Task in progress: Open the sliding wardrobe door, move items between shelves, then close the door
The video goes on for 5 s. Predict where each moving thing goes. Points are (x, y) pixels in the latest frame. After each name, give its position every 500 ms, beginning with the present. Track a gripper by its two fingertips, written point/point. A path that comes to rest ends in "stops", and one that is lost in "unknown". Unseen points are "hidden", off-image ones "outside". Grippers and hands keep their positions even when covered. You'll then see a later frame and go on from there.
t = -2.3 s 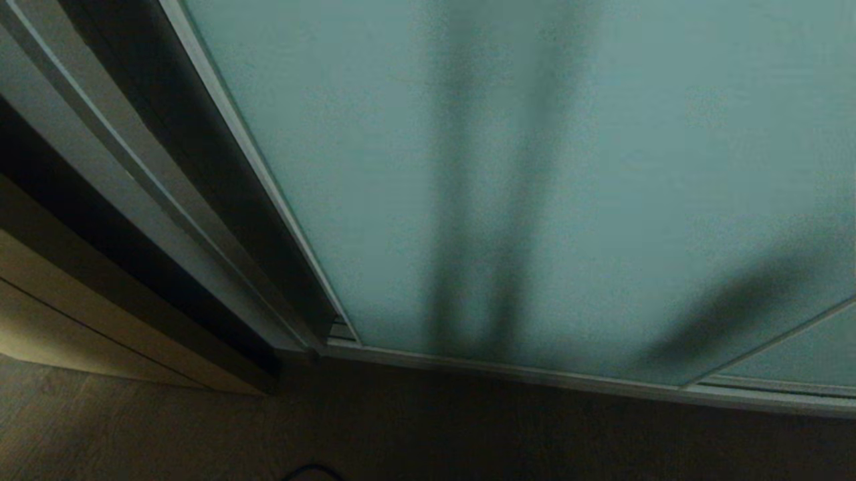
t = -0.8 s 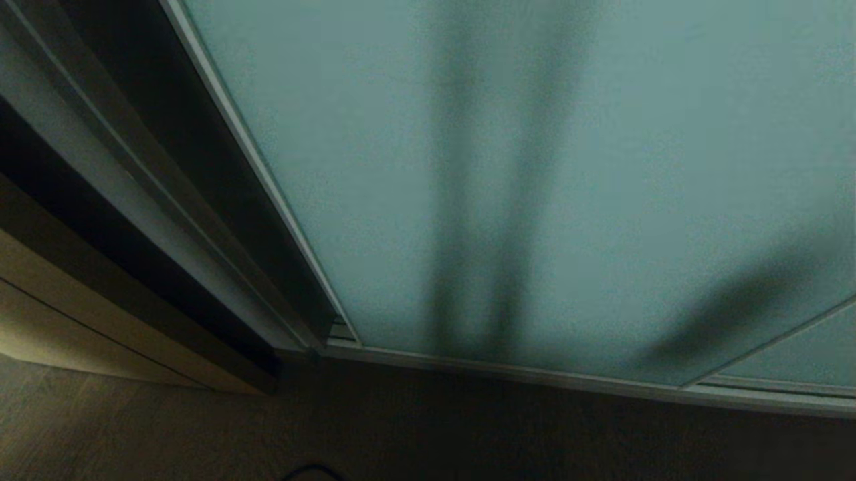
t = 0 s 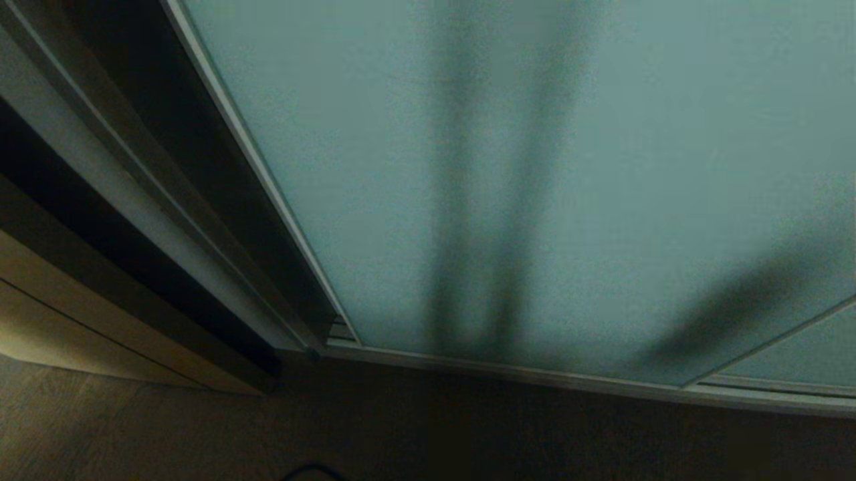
pale blue sliding wardrobe door: (546, 168) (546, 168) (546, 168) (548, 168) (575, 175) (613, 184) (645, 193) (676, 201) (695, 209) (710, 216) (725, 222)

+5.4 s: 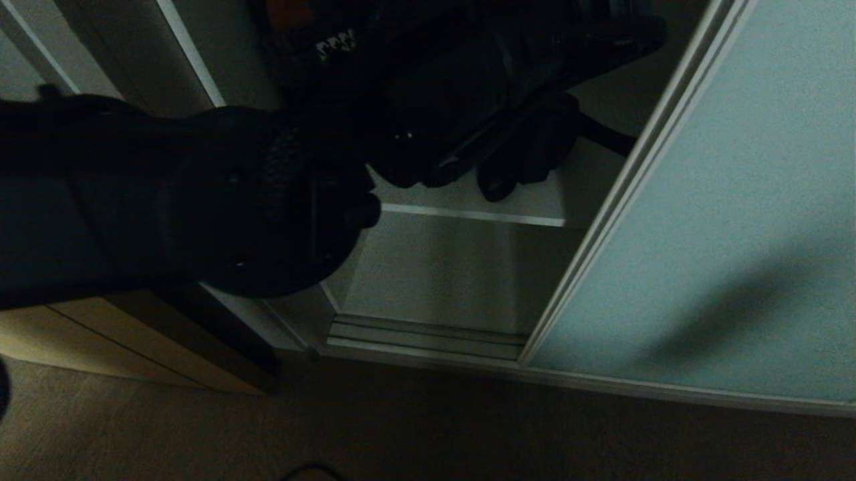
pale blue sliding wardrobe door: (730, 224) (734, 227) (739, 232) (748, 246) (758, 265) (764, 285) (769, 299) (772, 306) stops
black robot gripper: outside (639, 64)/(586, 3) (672, 92)/(632, 4) (697, 103)/(661, 6) outside outside outside outside outside outside outside

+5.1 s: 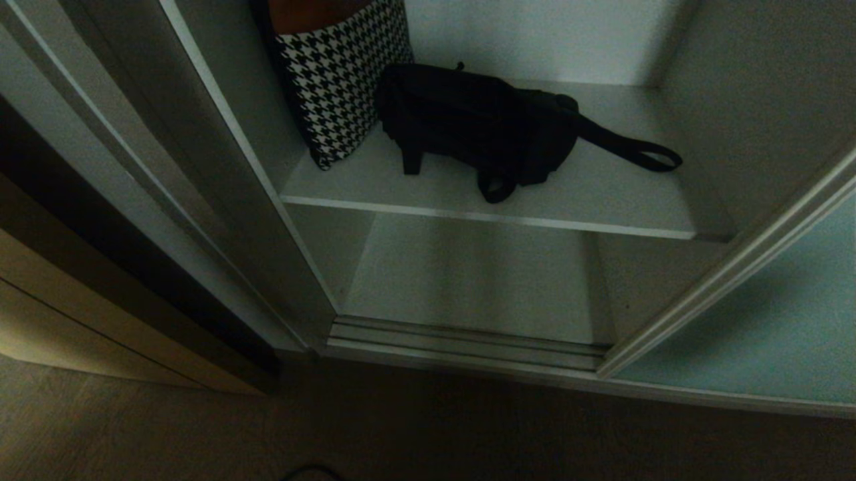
pale blue sliding wardrobe door: (774, 309) (774, 309) (774, 309) (774, 309) (774, 309) (774, 309) (774, 309) (774, 309) (776, 325) (779, 364) (781, 387)
black bag with straps: (484, 126) (484, 126) (484, 126) (484, 126) (484, 126) (484, 126) (484, 126) (484, 126) (487, 134) (495, 152) (501, 161)
black robot gripper: outside outside (123, 32)/(80, 3) (328, 73)/(262, 14) (386, 135)/(350, 78) (415, 148)/(380, 98) (438, 142)/(391, 100) (460, 137)/(402, 102) (469, 143)/(409, 107) (472, 148)/(414, 111) (471, 149)/(423, 116)

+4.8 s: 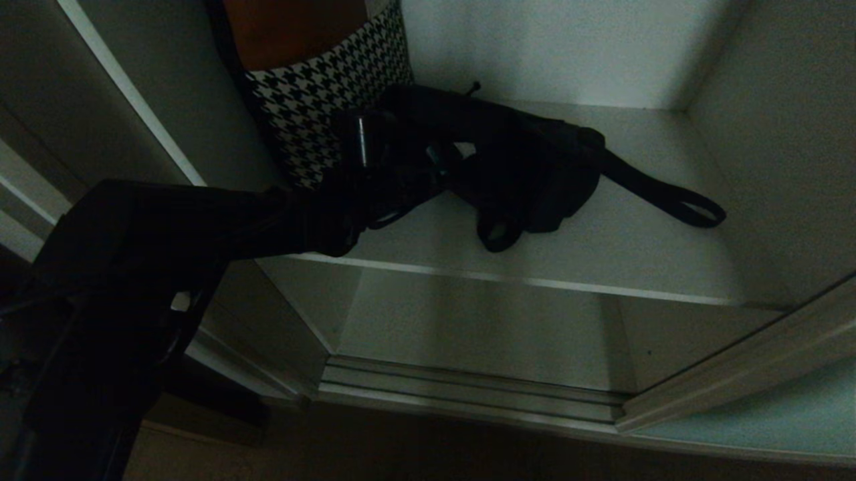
pale blue sliding wardrobe door: (781, 387) (781, 387) (781, 387) (781, 387) (779, 364) (776, 324) (775, 318) (775, 312) stops
black bag with straps: (500, 162) (502, 161) (504, 159) (506, 158) (506, 155) (503, 147) (496, 138) (489, 128) (465, 112) (415, 93) (361, 103)
black robot gripper: (473, 148)/(417, 112) (467, 149)/(431, 121) (461, 146)/(442, 127) (462, 141)/(448, 127) (465, 142)/(451, 128) (465, 132)/(452, 119) (464, 103)/(451, 89) (462, 74)/(451, 60) (461, 56)/(451, 43) outside outside

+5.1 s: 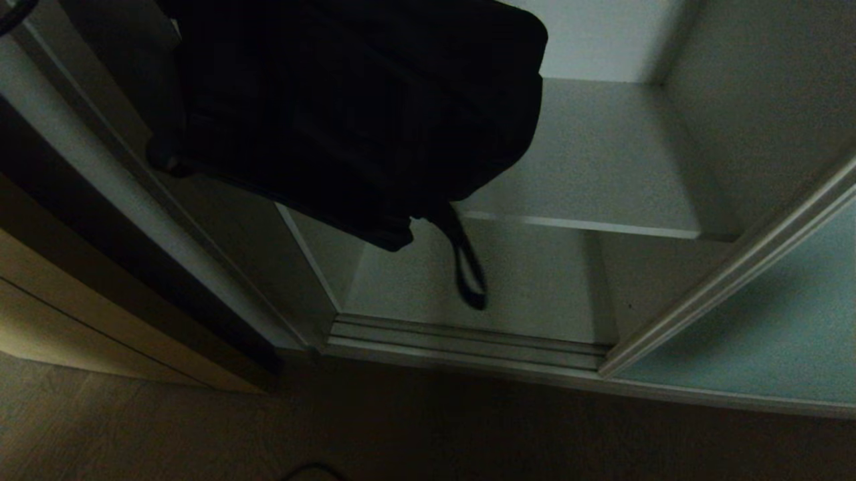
black bag with straps: (354, 104) (263, 129) (199, 165) (158, 213) (121, 258) (106, 289) (91, 319) (80, 359) (102, 347) (113, 344) (118, 349)

